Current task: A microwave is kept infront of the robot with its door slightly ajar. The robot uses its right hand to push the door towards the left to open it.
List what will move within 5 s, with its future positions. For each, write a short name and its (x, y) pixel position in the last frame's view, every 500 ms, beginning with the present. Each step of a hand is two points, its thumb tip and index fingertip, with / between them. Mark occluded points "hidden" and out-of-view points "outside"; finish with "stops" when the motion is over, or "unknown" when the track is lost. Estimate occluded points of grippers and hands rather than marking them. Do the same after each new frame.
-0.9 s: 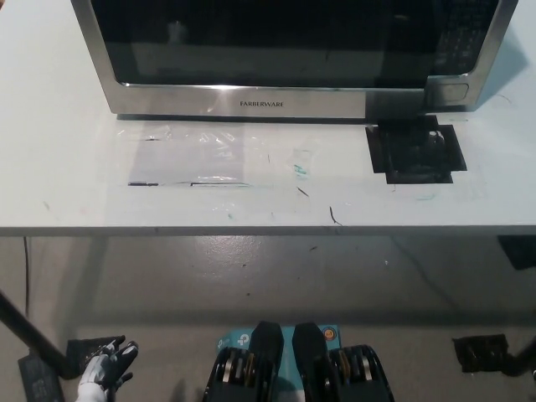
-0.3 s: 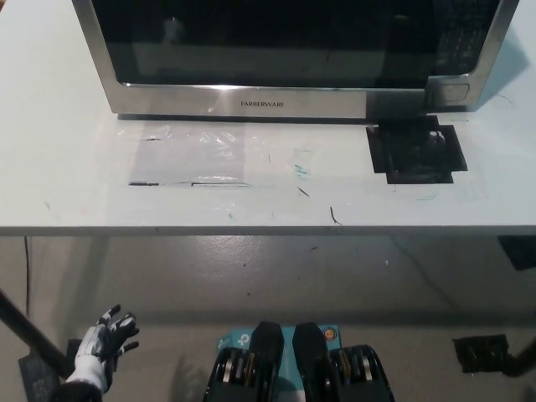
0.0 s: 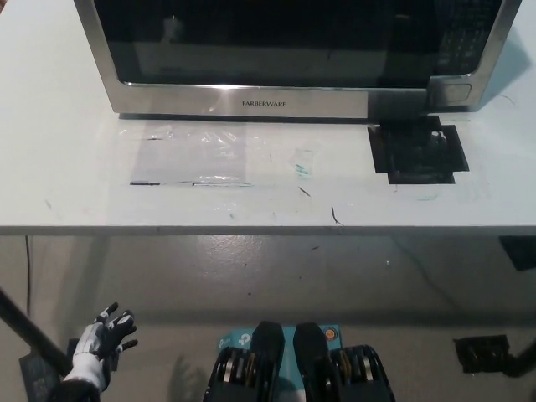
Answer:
microwave door with steel frame and dark glass: (260, 56) (260, 56) (260, 56) (260, 56) (260, 56) (260, 56) (259, 59) (261, 72) (266, 89) (263, 104) (251, 120)
left robot hand: (130, 312)/(116, 305) (128, 325)/(113, 317) (128, 331)/(114, 324) (129, 334)/(115, 326) (130, 338)/(116, 329) (131, 336)/(119, 327) (131, 337)/(120, 327) (132, 339)/(118, 330) (132, 341)/(120, 332) (133, 343)/(125, 334) (133, 343)/(125, 334)
right robot hand: outside outside outside (529, 109)/(534, 85) (459, 72)/(489, 25) (447, 51)/(472, 13) (438, 54)/(462, 17) (438, 105)/(462, 58) (422, 180)/(441, 118) (397, 218)/(416, 156) (375, 258)/(394, 193)

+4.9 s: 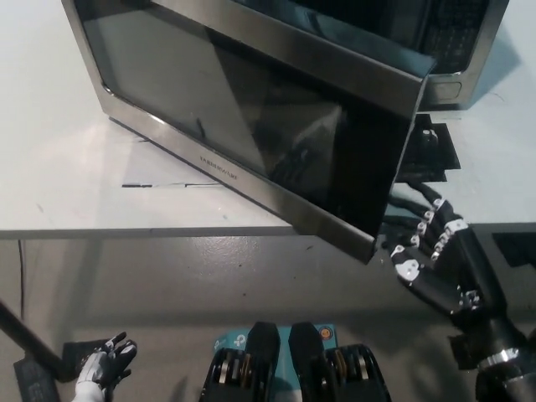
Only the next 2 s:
microwave door with steel frame and dark glass: (258, 113) (223, 146) (135, 171) (61, 187) (46, 172)
right robot hand: (386, 244)/(409, 182) (330, 316)/(337, 240) (378, 315)/(389, 245) (435, 321)/(447, 266) (511, 350)/(513, 333)

